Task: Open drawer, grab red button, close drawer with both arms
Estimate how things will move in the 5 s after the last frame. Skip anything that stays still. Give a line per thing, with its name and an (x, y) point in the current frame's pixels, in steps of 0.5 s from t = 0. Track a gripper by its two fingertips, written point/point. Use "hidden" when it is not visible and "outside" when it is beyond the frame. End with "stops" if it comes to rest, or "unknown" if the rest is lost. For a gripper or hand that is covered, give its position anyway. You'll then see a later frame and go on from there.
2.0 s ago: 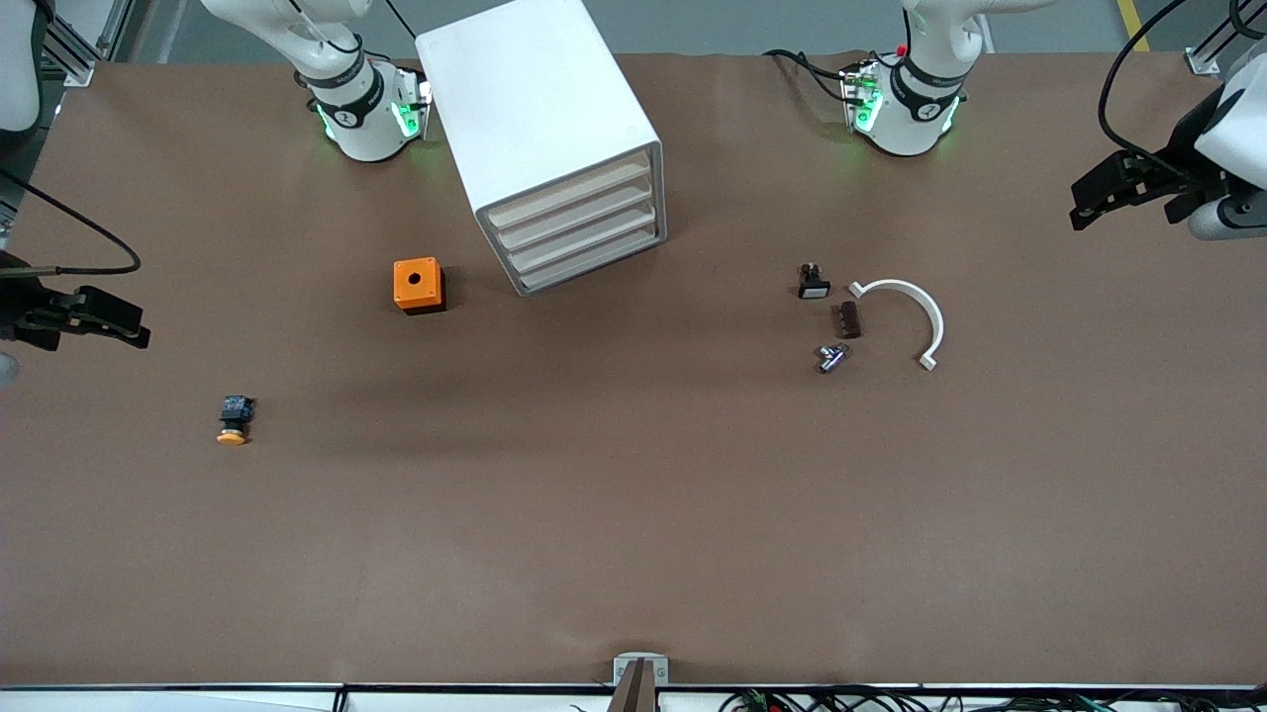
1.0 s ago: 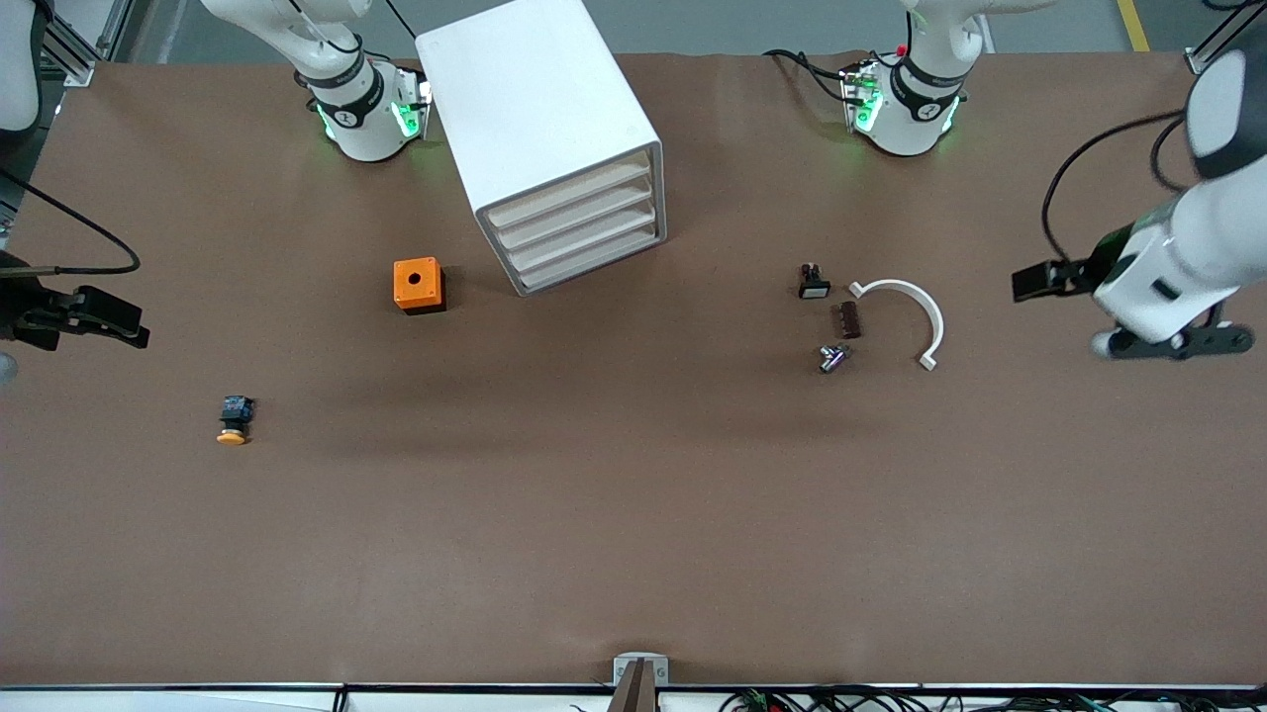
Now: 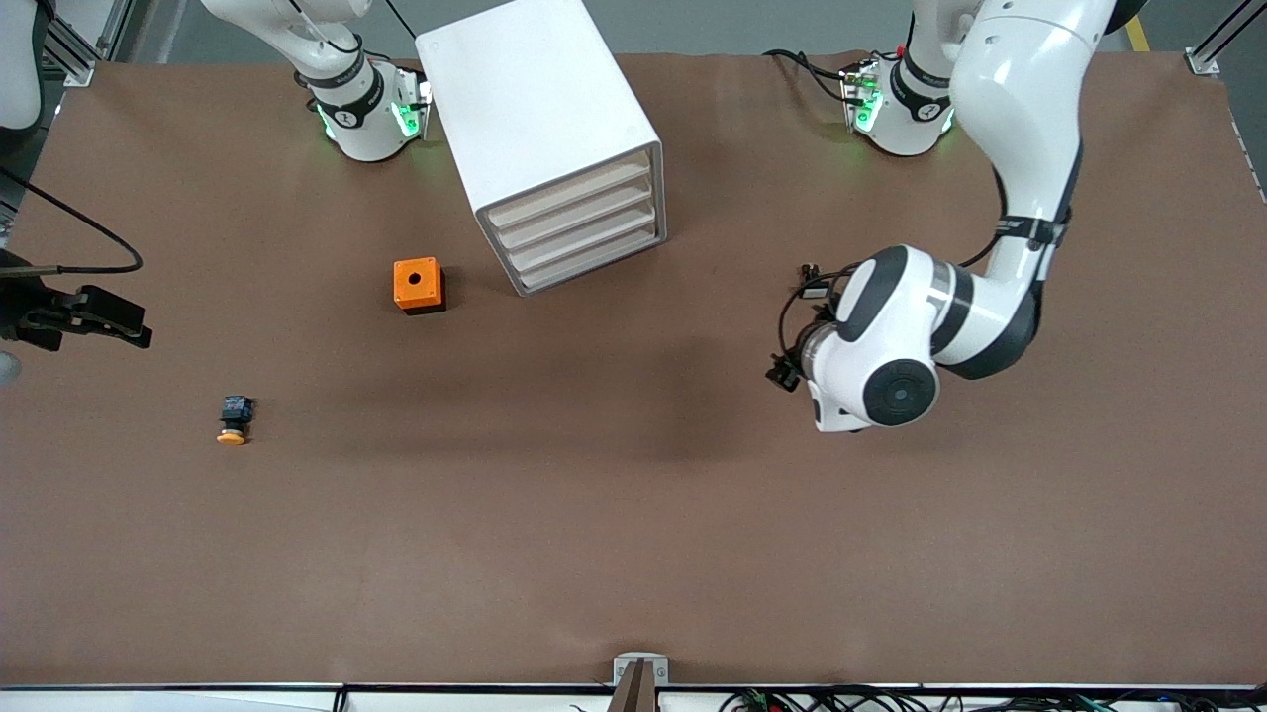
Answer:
white drawer: (548, 144) (548, 144) (548, 144) (548, 144) (548, 144) (554, 157) (588, 223) (602, 260) stops
robot's left gripper: (780, 352)/(817, 307) (701, 332)/(713, 279) (656, 304)/(654, 256) (613, 252)/(604, 220) (591, 221)/(584, 198) (592, 223)/(590, 216) (638, 294)/(636, 288) (661, 325)/(657, 313) (718, 392)/(706, 344) (782, 419)/(779, 360) (833, 420)/(845, 362)
robot's right gripper: (63, 343)/(146, 340) (64, 343)/(147, 340) (66, 343)/(148, 340) (66, 340)/(149, 337) (66, 340)/(149, 337) (66, 340)/(149, 337) (67, 340)/(149, 337) (66, 340)/(148, 337) (74, 341)/(156, 337) (121, 356)/(201, 352) (278, 319)/(348, 338)

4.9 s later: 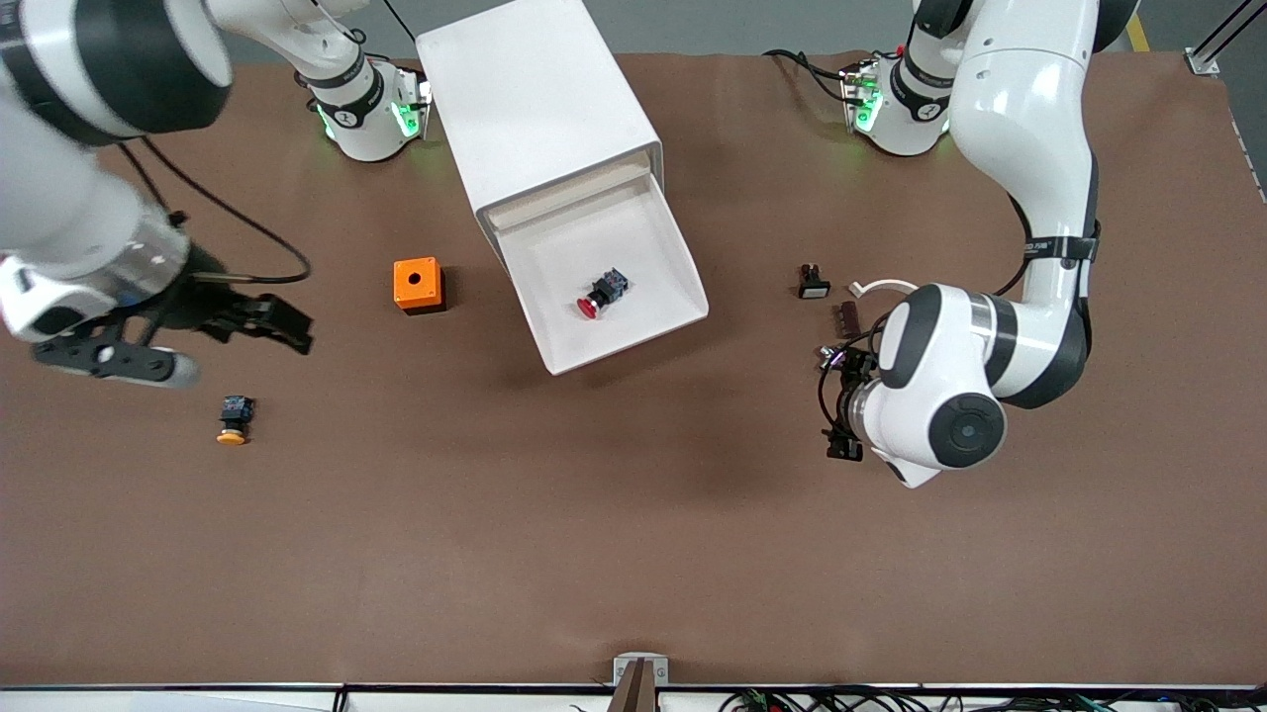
red push button: (604, 293) (604, 293) (604, 293) (604, 293) (604, 293) (604, 290) (605, 287) (606, 283) (537, 309) (356, 372) (247, 414)
robot's left gripper: (829, 425)/(838, 366) (845, 402)/(878, 348) (856, 380)/(910, 340) (857, 369)/(918, 338) (848, 367)/(910, 341) (837, 362)/(898, 337) (833, 361)/(893, 336) (813, 362)/(873, 336) (734, 359)/(792, 343) (679, 356)/(736, 347) (654, 344)/(709, 337)
robot's right gripper: (232, 335)/(305, 346) (410, 268)/(470, 304) (542, 263)/(589, 306) (572, 269)/(613, 312) (574, 270)/(615, 312) (580, 268)/(621, 307) (589, 273)/(615, 298) (595, 276)/(614, 293) (537, 284)/(561, 301) (335, 358)/(366, 366) (215, 408)/(247, 410)

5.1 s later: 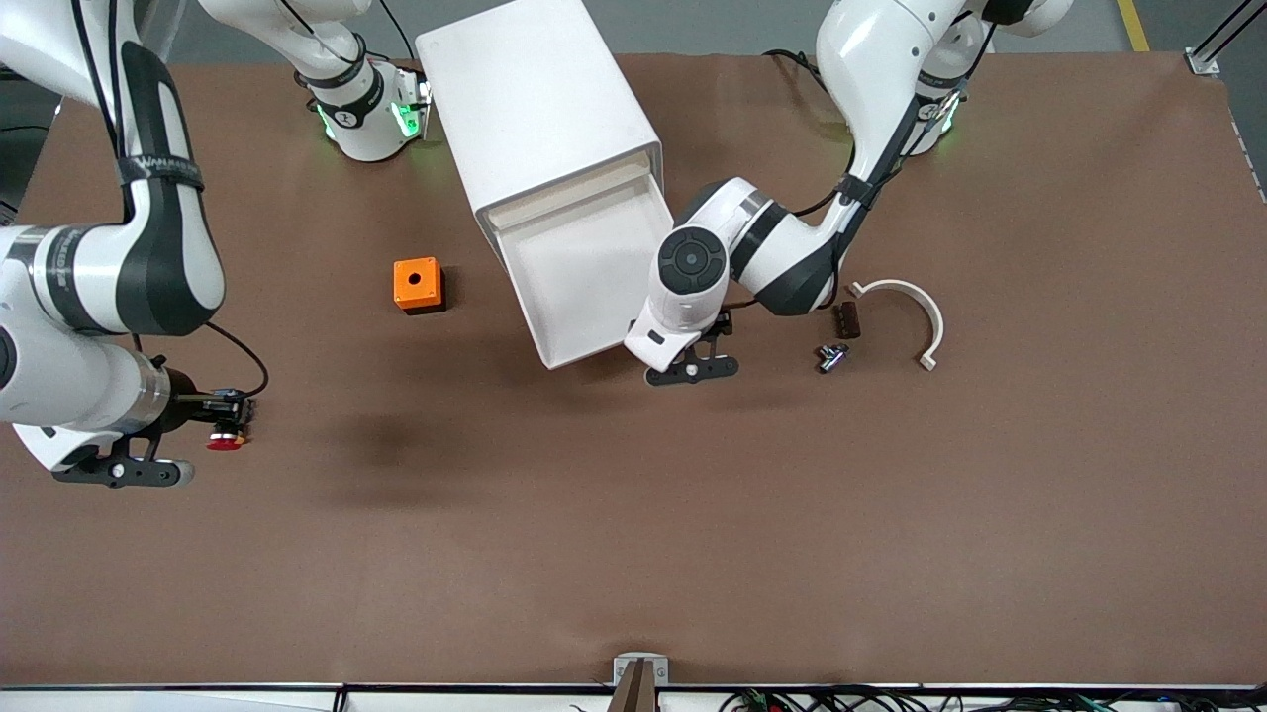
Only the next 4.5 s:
white drawer: (596, 263) (582, 227) (556, 164) (548, 144) stops
red push button: (228, 421) (245, 421) (271, 421) (271, 421) (285, 421) stops
robot's left gripper: (650, 340)/(704, 331) (623, 308)/(675, 299) (589, 253)/(640, 244) (581, 240)/(631, 230) (600, 277)/(652, 263) (739, 364)/(794, 336) (900, 359)/(962, 329) (1036, 291)/(1115, 275) (1063, 236)/(1149, 227) (1069, 226)/(1156, 217)
robot's right gripper: (208, 414)/(239, 415) (224, 414)/(253, 415) (256, 415)/(282, 415) (254, 417)/(280, 417) (270, 415)/(294, 418) (276, 413)/(300, 415) (270, 413)/(304, 417) (229, 399)/(288, 404) (191, 362)/(257, 364) (127, 332)/(203, 335)

